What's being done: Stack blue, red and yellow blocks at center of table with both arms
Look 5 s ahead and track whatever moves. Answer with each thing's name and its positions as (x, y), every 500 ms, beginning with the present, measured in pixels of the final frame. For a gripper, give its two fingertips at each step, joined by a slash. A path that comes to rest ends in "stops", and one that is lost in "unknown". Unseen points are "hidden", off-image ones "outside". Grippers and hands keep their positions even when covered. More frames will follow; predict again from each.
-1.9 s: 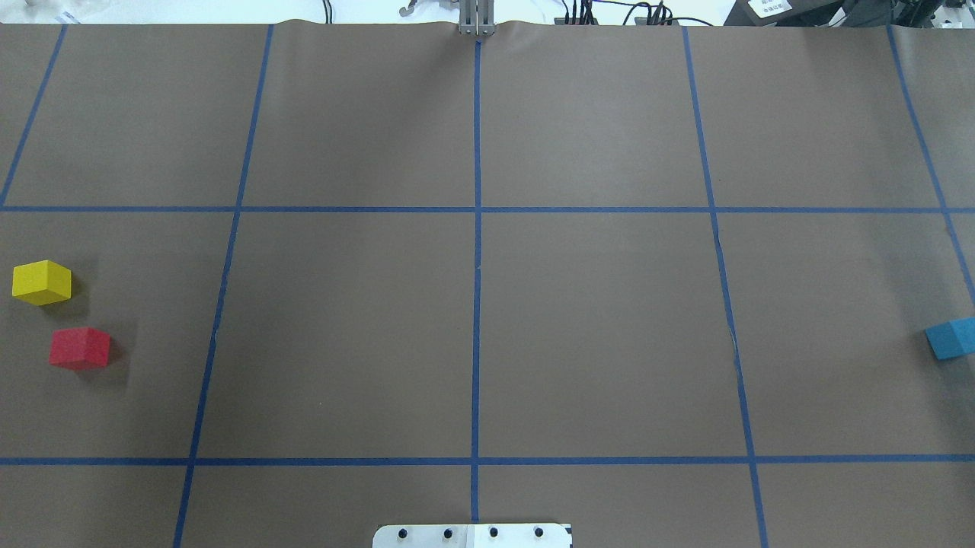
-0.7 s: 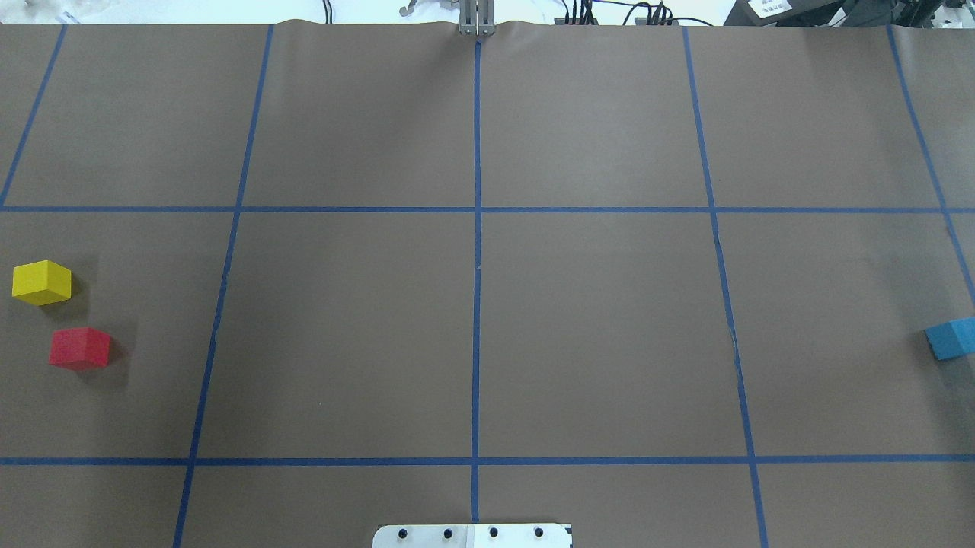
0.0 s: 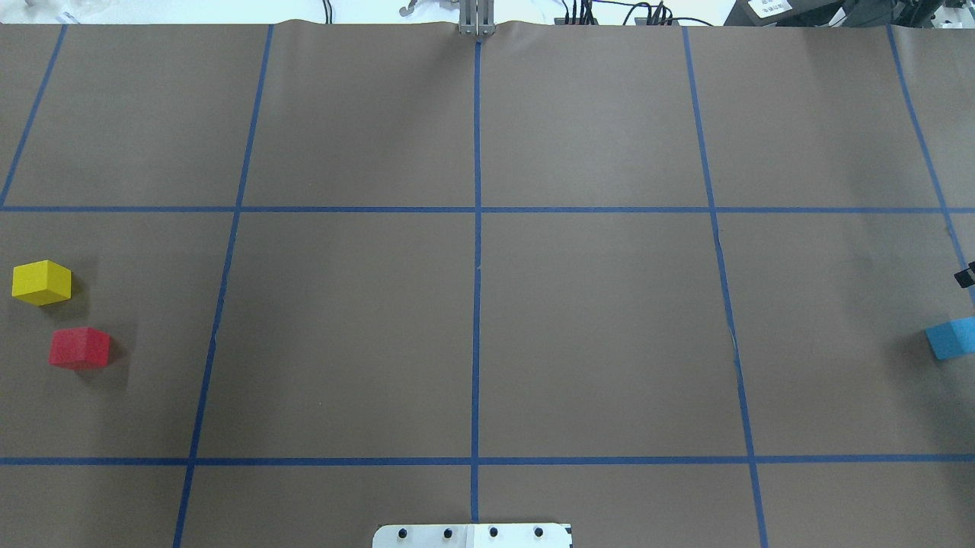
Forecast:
blue block: (952, 338) (952, 338) (952, 338) (952, 337) (950, 334) (898, 322) (759, 296) (619, 270) (495, 252) (465, 248) (470, 258)
robot's right gripper: (965, 281)/outside (972, 323)/outside (956, 340)/outside (952, 348)/outside (941, 350)/outside (934, 328)/(961, 324) (869, 269)/(898, 269) (641, 252)/(671, 258) (467, 255)/(498, 262) (452, 257)/(482, 261) (457, 267)/(487, 269)

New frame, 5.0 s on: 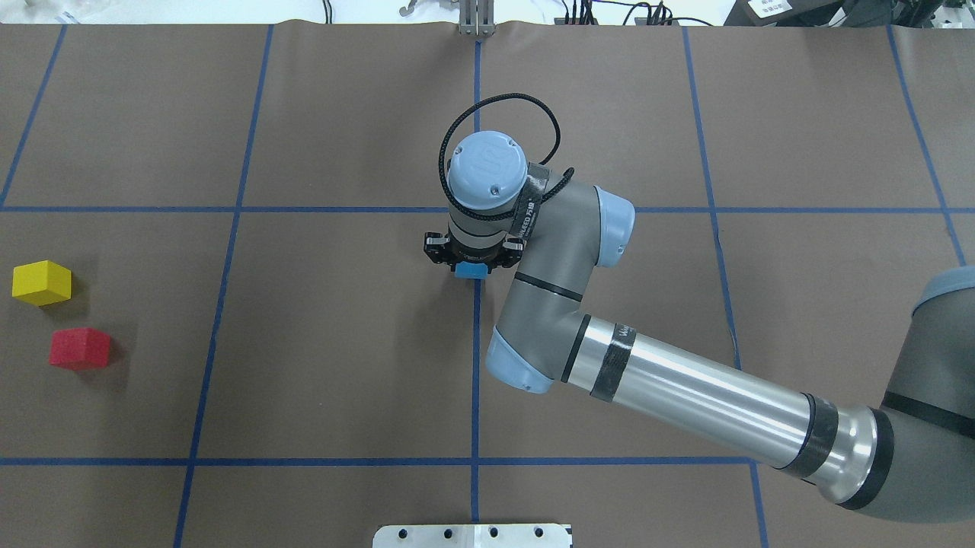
red block: (79, 347) (79, 347) (79, 347) (79, 347) (79, 347) (79, 347) (83, 346) (88, 345) (124, 328) (235, 288) (402, 267)
robot's left gripper: outside outside outside outside outside/(28, 255) (41, 315)/(104, 313) (52, 341)/(108, 336) (67, 351)/(107, 346) (117, 330)/(148, 324) (280, 274)/(315, 267) (414, 261)/(451, 259)
robot's right gripper: (457, 268)/(487, 270) (461, 274)/(491, 275) (465, 275)/(495, 277) (448, 270)/(502, 272) (485, 250)/(541, 254) (577, 251)/(635, 254) (590, 253)/(647, 256) (593, 254)/(650, 257) (602, 249)/(660, 253) (689, 233)/(746, 233) (753, 227)/(810, 223)

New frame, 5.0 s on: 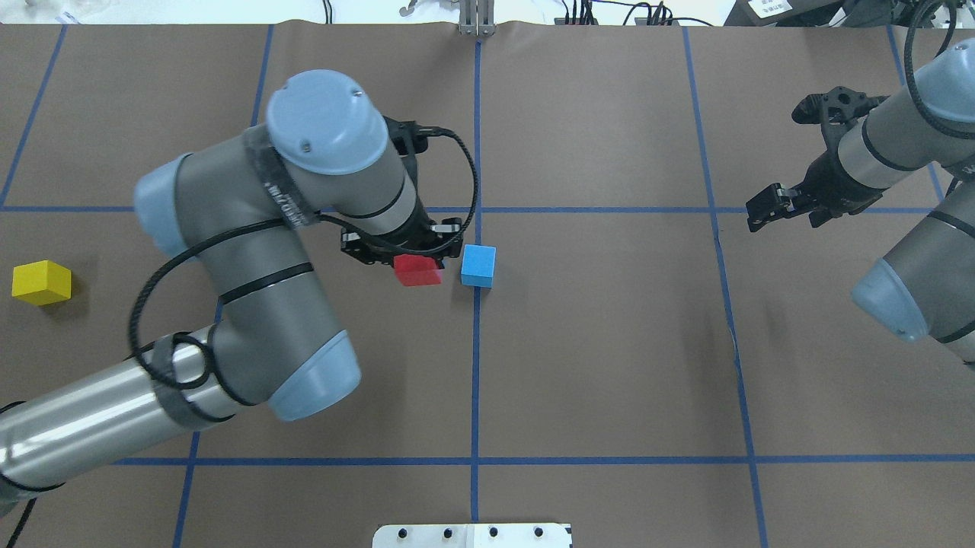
red block: (417, 265) (474, 244) (475, 245) (474, 246) (475, 248) stops
robot's left gripper: (423, 257)/(460, 257) (462, 242)/(496, 247) (462, 244)/(496, 248) (461, 245)/(495, 249) (462, 249)/(495, 254) stops

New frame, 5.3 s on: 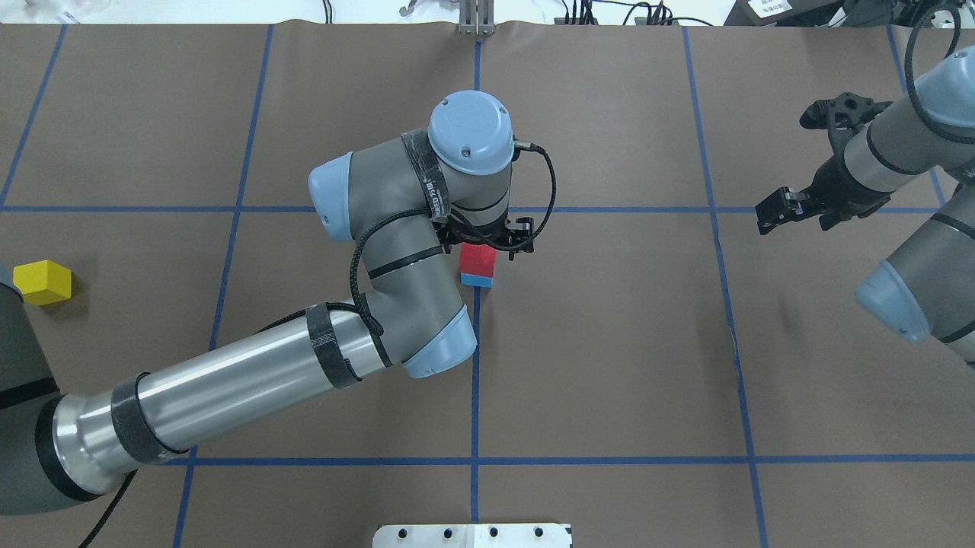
yellow block: (41, 282) (41, 282) (41, 282) (41, 282) (41, 282) (41, 282) (41, 282) (41, 282) (41, 282) (86, 277) (239, 265)
robot's left gripper: (453, 249)/(510, 255) (429, 232)/(490, 238) (255, 222)/(319, 232) (55, 246)/(111, 252) (1, 274)/(56, 275) outside/(54, 277) (2, 281)/(58, 275) (6, 281)/(62, 275) (17, 284)/(71, 279) (65, 282)/(97, 278) (214, 253)/(247, 248)

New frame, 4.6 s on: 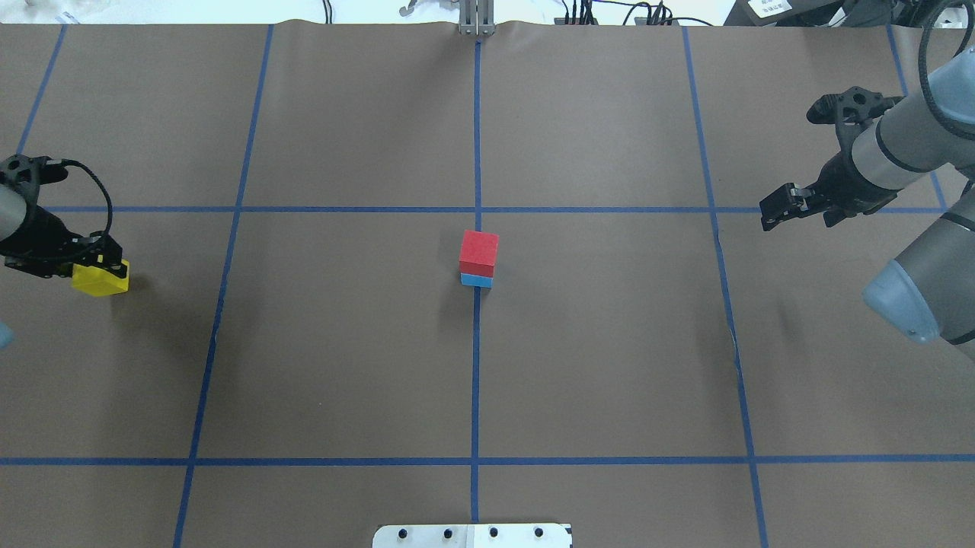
yellow block: (101, 276) (291, 262) (434, 266) (477, 242) stops
robot's left gripper: (95, 277)/(127, 272) (270, 258)/(305, 253) (425, 266)/(463, 263) (461, 241)/(498, 245) stops
robot's right gripper: (766, 226)/(823, 222) (767, 226)/(825, 222) (805, 223)/(864, 221) (858, 220)/(919, 222) (874, 223)/(936, 224) stops

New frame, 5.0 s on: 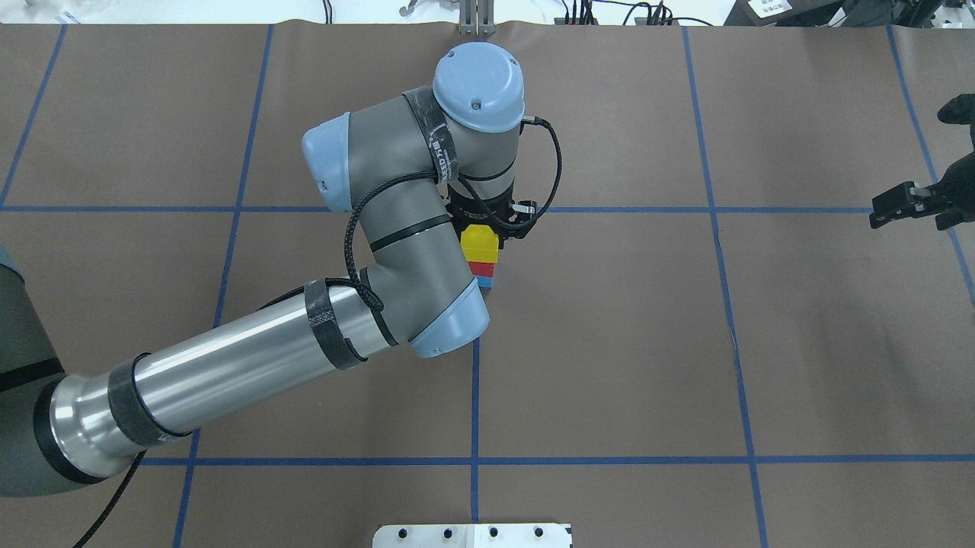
robot's left gripper: (464, 241)/(499, 244) (461, 240)/(504, 244) (454, 233)/(517, 238) (326, 240)/(396, 248) (54, 173)/(125, 195) outside outside outside outside stops
robot's right gripper: (875, 223)/(937, 224) (875, 223)/(937, 224) (876, 222)/(938, 223) (914, 204)/outside (956, 173)/outside outside outside outside outside outside outside

